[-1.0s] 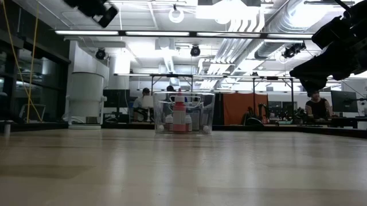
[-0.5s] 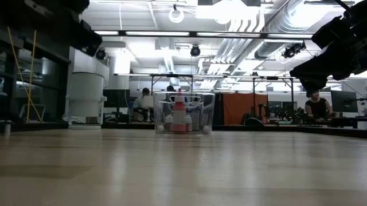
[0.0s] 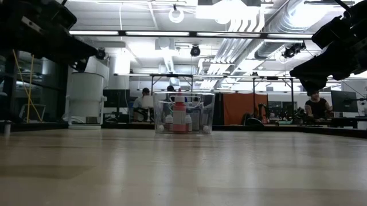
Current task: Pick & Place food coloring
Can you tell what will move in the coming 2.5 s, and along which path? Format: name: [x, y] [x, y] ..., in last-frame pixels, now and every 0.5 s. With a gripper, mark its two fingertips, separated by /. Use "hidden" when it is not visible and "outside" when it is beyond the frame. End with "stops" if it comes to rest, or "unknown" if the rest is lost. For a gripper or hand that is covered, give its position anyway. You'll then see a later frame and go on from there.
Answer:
robot's left gripper: [94, 50]/[94, 50] [83, 43]/[83, 43] [84, 41]/[84, 41] [92, 54]/[92, 54] stops

